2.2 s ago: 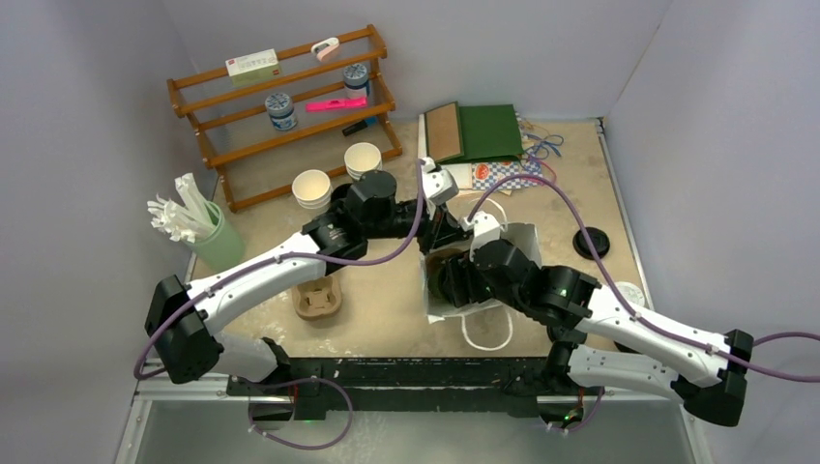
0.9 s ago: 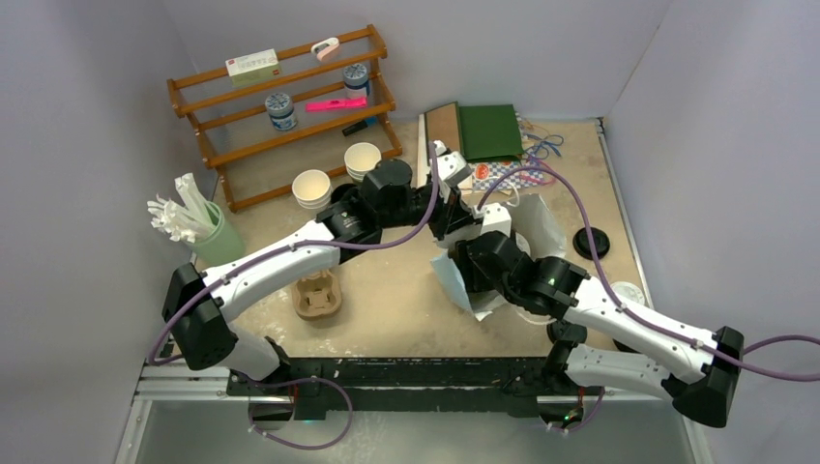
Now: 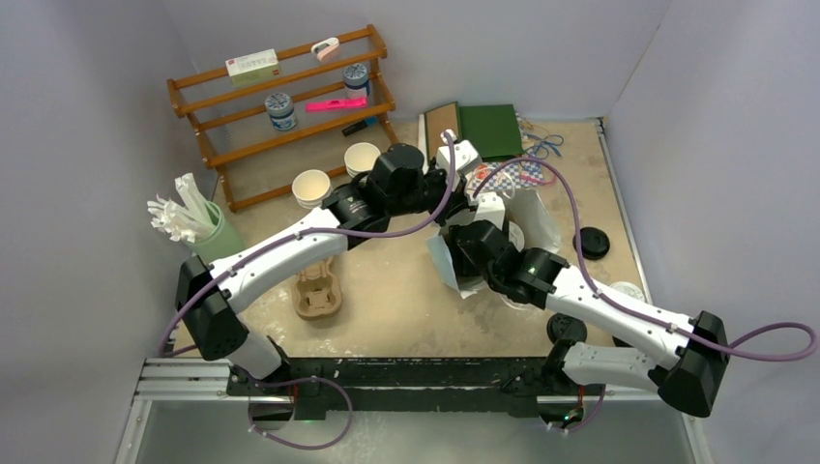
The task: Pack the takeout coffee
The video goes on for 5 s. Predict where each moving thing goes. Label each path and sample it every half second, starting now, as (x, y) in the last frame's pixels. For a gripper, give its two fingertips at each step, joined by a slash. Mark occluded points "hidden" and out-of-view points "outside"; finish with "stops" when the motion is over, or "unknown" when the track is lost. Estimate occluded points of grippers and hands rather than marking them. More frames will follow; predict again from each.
light blue paper bag: (495, 244) (489, 237) (482, 236) (474, 236) (466, 237) (458, 237) (459, 240) (463, 243) (466, 243) stops
coffee cup with black lid: (464, 256) (463, 255) (460, 259) (450, 249) (441, 238) (431, 226) hidden hidden hidden (463, 283) (464, 276)
coffee cup with white lid: (506, 238) (504, 237) (497, 235) (488, 231) (480, 227) (472, 222) (476, 224) (484, 226) hidden hidden hidden
left gripper: (470, 213)/(473, 209) (469, 213)/(472, 209) (458, 209)/(460, 205) (454, 202)/(456, 198) (451, 194)/(453, 190) (448, 186)/(450, 182) stops
right gripper: (451, 240)/(464, 276) (450, 238)/(463, 274) (447, 242)/(459, 278) (439, 237)/(454, 266) (432, 230)/(450, 251) (424, 224)/(445, 236) (430, 232)/(449, 252) (440, 243)/(455, 274) (443, 254)/(464, 278) (445, 268)/(477, 276) (447, 271)/(484, 270)

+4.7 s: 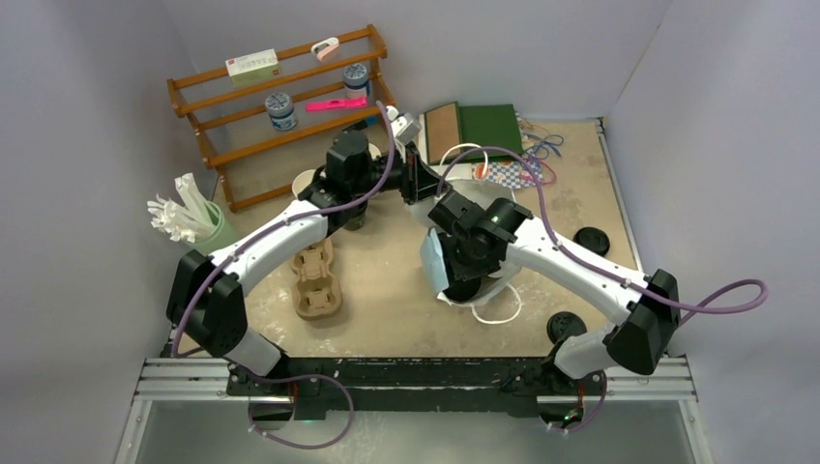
light blue paper bag: (470, 242) (469, 247) (469, 249) (470, 248) (470, 245) (470, 241) (468, 247) (462, 259) (465, 261) (469, 257) (474, 250)
coffee cup with black lid: (463, 283) (465, 271) (466, 267) (466, 268) hidden hidden hidden hidden (442, 268) (444, 268) (454, 268)
left gripper: (445, 187)/(447, 183) (441, 188)/(444, 184) (439, 188)/(442, 185) (442, 188)/(444, 184) (445, 186)/(448, 182) (447, 184)/(450, 180) (445, 192)/(447, 188) (439, 205)/(442, 201) (438, 205)/(441, 201) (445, 204)/(448, 200) (449, 199)/(453, 194)
right gripper: (446, 273)/(482, 276) (449, 269)/(485, 266) (450, 268)/(487, 263) (453, 273)/(489, 266) (454, 275)/(491, 269) (454, 270)/(490, 265) (446, 254)/(479, 251) (437, 237)/(466, 235) (443, 218)/(470, 215) (482, 195)/(502, 197) (506, 204)/(529, 207)

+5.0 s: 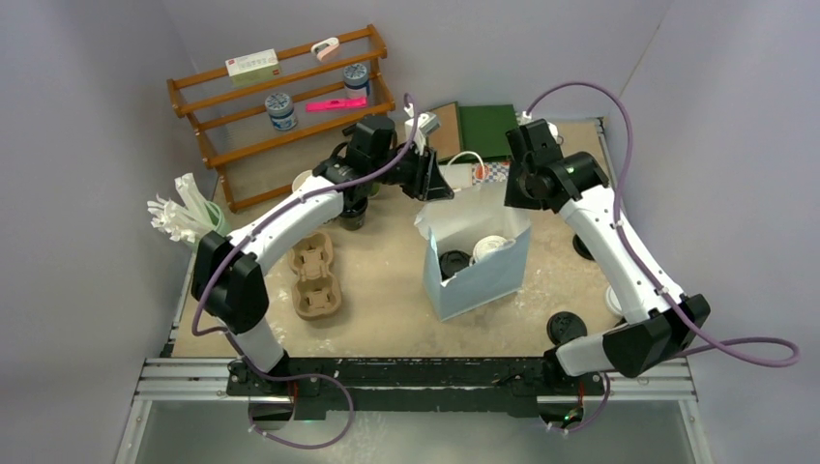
white wrapped straw: (188, 213) (188, 213) (188, 213) hidden hidden hidden hidden (236, 13) (383, 82) (467, 181) (478, 203)
left gripper: (450, 199)/(454, 194) (422, 192)/(447, 181) (294, 157)/(316, 148) (219, 151)/(239, 146) (208, 159)/(226, 154) (198, 168)/(215, 163) (193, 162)/(204, 158) (193, 67)/(198, 65) (344, 48)/(348, 44) (438, 131)/(442, 126) (467, 164)/(471, 159)
right gripper: (507, 205)/(530, 208) (505, 209)/(528, 211) (524, 184)/(548, 189) (495, 138)/(526, 153) (490, 137)/(521, 153) (485, 137)/(516, 153) (482, 137)/(512, 154) (485, 141)/(516, 157) (514, 155)/(540, 168) (533, 172)/(558, 182) (537, 173)/(560, 184)

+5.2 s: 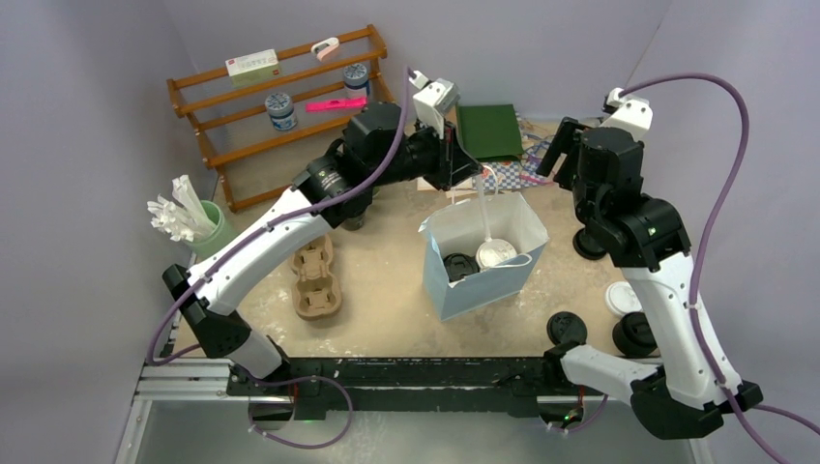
left gripper: (478, 173)/(482, 168) (429, 165)/(437, 158) (371, 156)/(385, 147) (313, 146)/(332, 136) (268, 156)/(287, 148) (216, 168)/(235, 161) (194, 183)/(213, 177) (190, 198)/(209, 193) (187, 213)/(205, 209) (188, 213)/(200, 210) (190, 211)/(196, 208)
right gripper: (538, 173)/(561, 185) (535, 180)/(558, 193) (531, 187)/(554, 201) (527, 193)/(550, 209) (514, 172)/(538, 186) (505, 151)/(528, 162) (499, 148)/(523, 157) (496, 155)/(522, 163) (493, 163)/(521, 169) stops

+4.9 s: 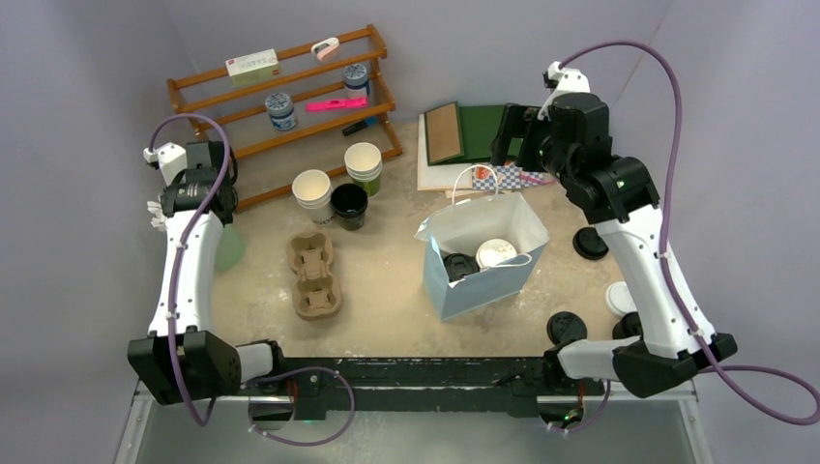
white wrapped straw: hidden hidden (324, 94) (430, 156) (451, 190) (462, 216) (463, 220) hidden hidden hidden hidden
left gripper: (190, 214)/(196, 211) (192, 186)/(199, 184) (293, 99)/(294, 92) (387, 142)/(390, 137) (414, 173)/(417, 168) (432, 198)/(435, 193) (447, 212)/(454, 206) (453, 232)/(478, 219) (411, 208)/(437, 191) (433, 218)/(457, 209) (441, 206)/(446, 201)
right gripper: (492, 163)/(520, 169) (501, 158)/(529, 168) (497, 173)/(522, 182) (517, 212)/(540, 221) (522, 217)/(540, 225) (523, 219)/(537, 225) (521, 217)/(534, 222) (518, 216)/(533, 220) (515, 224)/(537, 230) (532, 236)/(550, 246) (524, 226)/(533, 232)

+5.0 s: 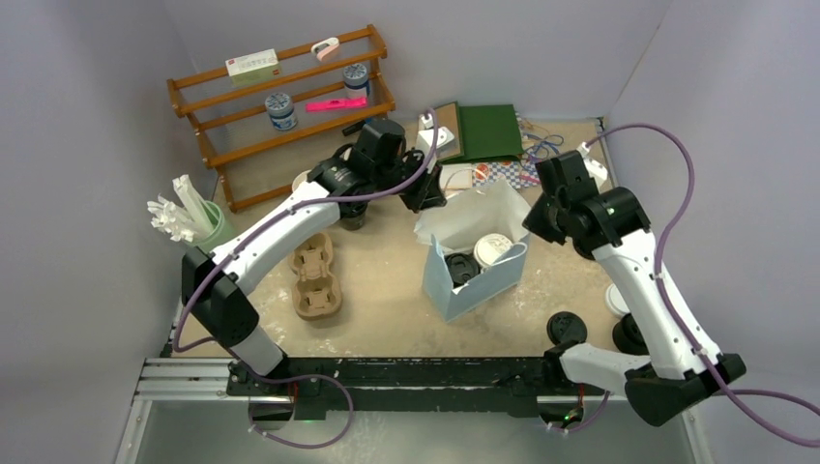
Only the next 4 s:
light blue paper bag: (473, 250) (434, 227) (425, 220) stops
coffee cup with black lid: (460, 270) (426, 248) (427, 242) stops
coffee cup with white lid: (492, 253) (444, 223) (433, 214) stops
left gripper: (441, 206)/(446, 201) (407, 207)/(412, 202) (391, 199)/(398, 186) (363, 192)/(375, 170) (266, 217)/(292, 200) (289, 220)/(235, 217) (292, 207)/(238, 219) (315, 211)/(261, 206) (316, 211)/(261, 205)
right gripper: (524, 226)/(533, 232) (485, 188)/(493, 193) (474, 163)/(489, 169) (483, 156)/(508, 164) (517, 202)/(537, 213) (516, 235)/(536, 242) stops

